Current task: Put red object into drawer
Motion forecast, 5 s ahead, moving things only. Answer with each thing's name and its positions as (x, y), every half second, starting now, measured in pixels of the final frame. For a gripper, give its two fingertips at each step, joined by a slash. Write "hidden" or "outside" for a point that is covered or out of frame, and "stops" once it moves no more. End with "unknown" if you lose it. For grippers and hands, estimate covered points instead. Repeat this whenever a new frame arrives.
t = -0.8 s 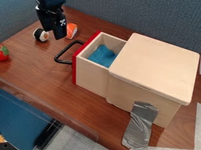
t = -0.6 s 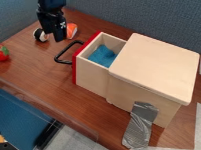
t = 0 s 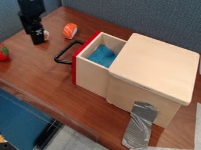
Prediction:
red toy strawberry: (2, 53) (2, 53) (2, 53) (2, 53) (2, 53) (1, 51) (2, 42) (13, 27) (33, 19) (68, 22) (91, 30)
black robot gripper: (39, 43)/(30, 33) (18, 45)/(11, 35) (3, 50)/(0, 40) (0, 56)/(0, 45) (1, 59)/(0, 49) (3, 59)/(0, 52) (4, 49)/(0, 43) (16, 34)/(11, 27) (38, 26)/(31, 19) (73, 30)/(66, 23) (96, 40)/(89, 32)

